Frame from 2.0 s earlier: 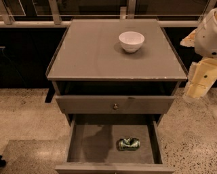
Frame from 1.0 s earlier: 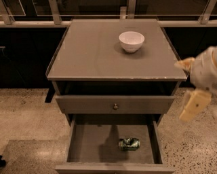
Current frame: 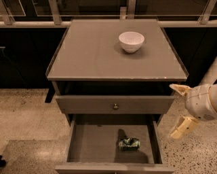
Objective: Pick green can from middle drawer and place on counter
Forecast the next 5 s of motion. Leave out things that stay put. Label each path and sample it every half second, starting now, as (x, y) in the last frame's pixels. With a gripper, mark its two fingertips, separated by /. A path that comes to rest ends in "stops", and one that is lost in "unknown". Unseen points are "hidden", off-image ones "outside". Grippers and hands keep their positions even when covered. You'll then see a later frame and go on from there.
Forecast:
robot gripper: (170, 86)/(171, 137) (169, 104)/(161, 152) (167, 119)/(154, 163) (167, 122)/(152, 164) (165, 126)/(149, 164) (158, 127)/(144, 162) (150, 127)/(138, 160) (147, 128)/(135, 159) (145, 129)/(132, 159) (140, 127)/(128, 156) (137, 127)/(126, 155)

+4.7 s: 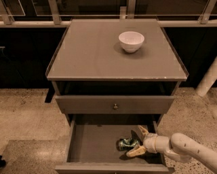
green can: (129, 144) (129, 144) (128, 144) (127, 143) (126, 143) (128, 142) (130, 141) (132, 139) (133, 135) (134, 128) (135, 116)
robot gripper: (139, 126)/(127, 155) (136, 127)/(125, 156) (133, 130)/(124, 154) (131, 133)/(124, 152) (129, 137)/(124, 149) (131, 136)/(126, 149) (133, 136)/(128, 148) (135, 134)/(129, 146) (137, 129)/(131, 141) (138, 121)/(132, 135) (139, 108)/(133, 124)

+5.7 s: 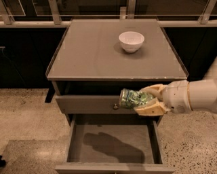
green can: (137, 100) (136, 96) (136, 92) (136, 86) (136, 77) (139, 74) (141, 72) (141, 70) stops
robot gripper: (140, 91)/(134, 109) (140, 87)/(134, 105) (139, 84)/(133, 101) (139, 78)/(133, 95) (140, 68)/(135, 84) (142, 66)/(138, 81) (144, 64)/(139, 78) (144, 63)/(140, 76) (144, 62)/(140, 74) (144, 62)/(140, 74) (147, 58)/(142, 79)

